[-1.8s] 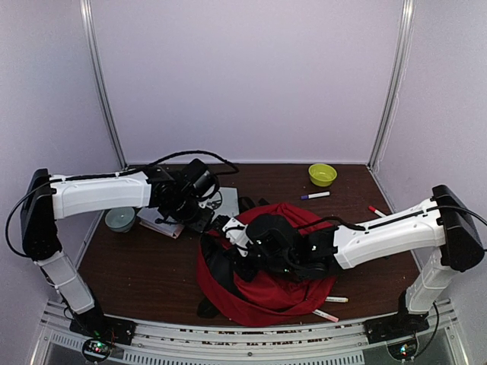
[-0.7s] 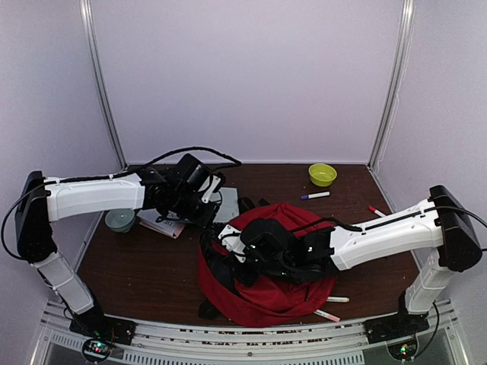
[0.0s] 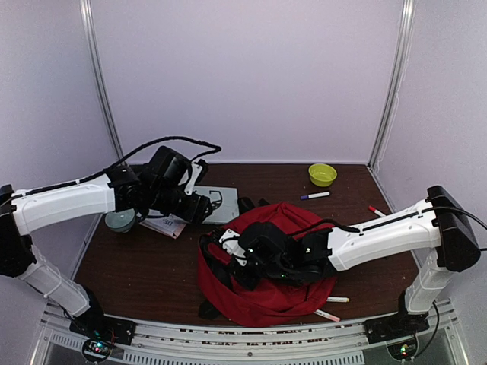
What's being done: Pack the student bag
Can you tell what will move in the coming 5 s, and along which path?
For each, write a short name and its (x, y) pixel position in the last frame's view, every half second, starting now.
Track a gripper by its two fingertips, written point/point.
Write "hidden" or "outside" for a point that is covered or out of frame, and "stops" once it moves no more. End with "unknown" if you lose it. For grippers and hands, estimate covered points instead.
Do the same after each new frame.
left gripper: (200, 223)/(208, 215) (180, 240)/(190, 228) (187, 251)/(199, 237) (205, 250)/(217, 238) (222, 249)/(234, 238) (221, 245)/(232, 236) (235, 237)/(240, 232) (237, 229)/(240, 226) (240, 219)/(243, 216) (244, 211)/(247, 209) (244, 212)/(247, 210)
right gripper: (226, 267)/(229, 270) (243, 275)/(246, 279) (249, 275)/(254, 280) (253, 266)/(257, 270) (256, 257)/(259, 260) (255, 260)/(259, 264) (260, 257)/(264, 261) (262, 256)/(267, 261) (270, 241)/(288, 258) (262, 250)/(287, 273) (259, 254)/(277, 271)

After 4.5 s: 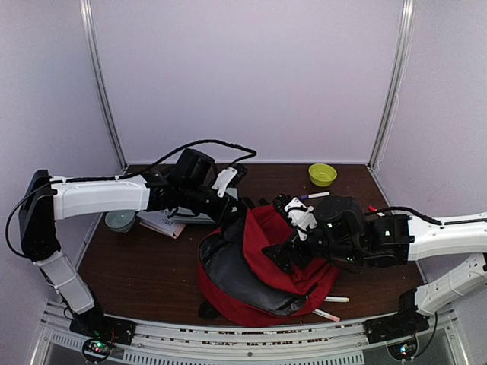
left gripper: (244, 211)/(247, 209) (244, 212)/(247, 210) (244, 213)/(246, 211) (240, 217)/(243, 213) (215, 231)/(226, 216) (198, 236)/(203, 220) (191, 239)/(193, 224) (196, 234)/(200, 223) (200, 223)/(205, 214) (201, 217)/(205, 207) (201, 210)/(203, 202)
right gripper: (262, 249)/(288, 273) (259, 253)/(278, 271) (256, 257)/(270, 269) (257, 259)/(267, 266) (275, 263)/(279, 266) (281, 261)/(284, 265) (287, 260)/(290, 264) (291, 261)/(294, 264) stops

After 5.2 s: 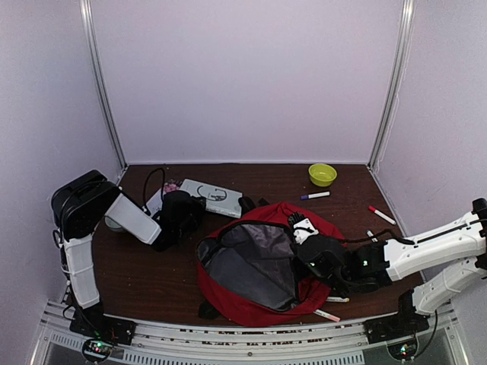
pale grey-green book: (210, 198) (208, 198) (200, 191) (191, 184) (204, 202) (233, 240) (238, 247) (234, 259) (253, 269) (264, 257) (248, 259)
left gripper: (201, 206)/(202, 199) (201, 204)/(202, 198) (192, 197)/(193, 191) (183, 189)/(184, 184) (192, 209)/(194, 204) (216, 247)/(217, 243) (220, 245)/(222, 254) (216, 255)/(217, 265) (239, 265)/(237, 272) (253, 251)/(252, 260) (237, 242)/(235, 265)
right gripper: (293, 259)/(296, 262) (294, 259)/(297, 262) (294, 252)/(297, 256) (294, 246)/(297, 250) (296, 240)/(298, 244) (297, 234)/(300, 237) (295, 232)/(298, 236) (296, 226)/(299, 230) (293, 225)/(296, 229) (291, 226)/(293, 230) (284, 230)/(286, 234)

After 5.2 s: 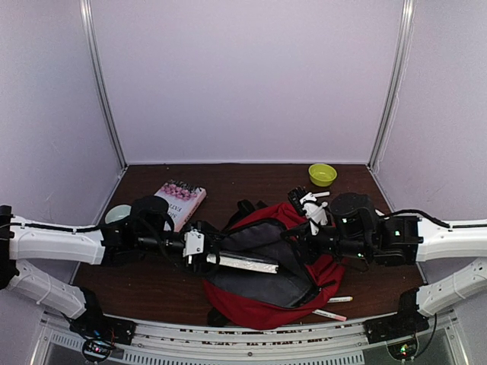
pale grey-green book: (240, 261) (236, 274) (235, 289) (235, 289) (235, 289) (236, 287) (240, 282) (243, 276) (245, 272) stops
left gripper: (230, 237)/(228, 268) (209, 225)/(208, 269) (196, 207)/(200, 249) (214, 247)/(208, 285) (229, 286)/(224, 318) (239, 291)/(233, 318) (248, 279)/(241, 302) (257, 265)/(249, 285) (254, 261)/(248, 279) (231, 278)/(232, 297) (235, 278)/(234, 296)
right gripper: (281, 233)/(283, 236) (277, 234)/(279, 238) (275, 233)/(277, 237) (275, 233)/(277, 237) (273, 237)/(275, 241) (272, 237)/(275, 241) (271, 238)/(274, 242) stops

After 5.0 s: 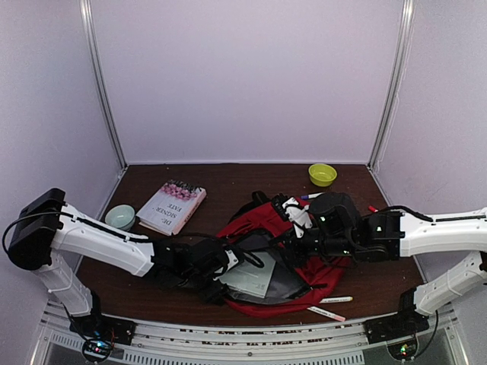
pale grey-green book: (247, 271) (253, 268) (257, 265) (257, 266) (257, 267) stops
white book with pink flowers: (172, 208) (172, 208) (172, 208) (172, 208) (172, 208) (172, 208) (173, 208) (179, 210) (195, 218) (190, 220) (183, 226)
left gripper: (234, 279)/(234, 297) (248, 265)/(247, 282) (248, 255)/(248, 270) (215, 242)/(217, 256) (175, 216)/(174, 234) (171, 195)/(170, 211) (168, 181)/(167, 194) (169, 198)/(172, 205) (176, 212)/(179, 216) (170, 218)/(172, 216) (162, 225)/(164, 222)
right gripper: (269, 240)/(272, 244) (270, 240)/(272, 244) (270, 241)/(272, 245) (269, 243)/(271, 247) (267, 246)/(269, 250) (266, 249)/(268, 253) (266, 251)/(268, 255) (266, 251)/(268, 255) (265, 251)/(268, 255) (265, 254)/(267, 258) (263, 239)/(266, 243)

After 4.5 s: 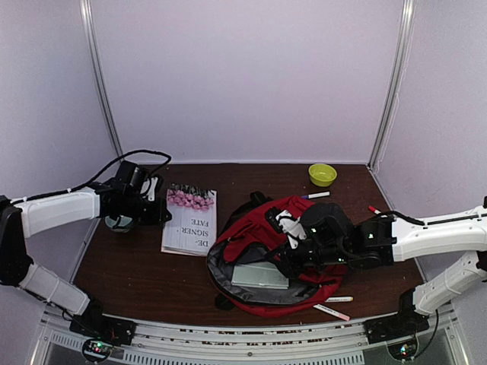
red backpack: (276, 255) (277, 255) (280, 254) (283, 253) (285, 252) (286, 250) (287, 249) (282, 253) (279, 255) stops
white book with pink flowers: (189, 220) (183, 227) (191, 238) (200, 250) (207, 260) (216, 268) (238, 274) (254, 275) (261, 269) stops
left gripper: (170, 218)/(172, 216) (161, 225)/(164, 222) (167, 236)/(170, 233) (174, 247)/(176, 243) (179, 257)/(181, 253) (187, 263)/(189, 259) (212, 268)/(215, 264) (232, 264)/(234, 260) (242, 252)/(245, 248) (244, 241)/(248, 235) (232, 249)/(239, 237)
right gripper: (265, 254)/(267, 258) (263, 238)/(266, 242) (264, 225)/(266, 229) (265, 212)/(267, 216) (267, 202)/(269, 206) (271, 198)/(273, 202) (273, 202)/(276, 206) (274, 224)/(276, 228) (274, 233)/(276, 236) stops

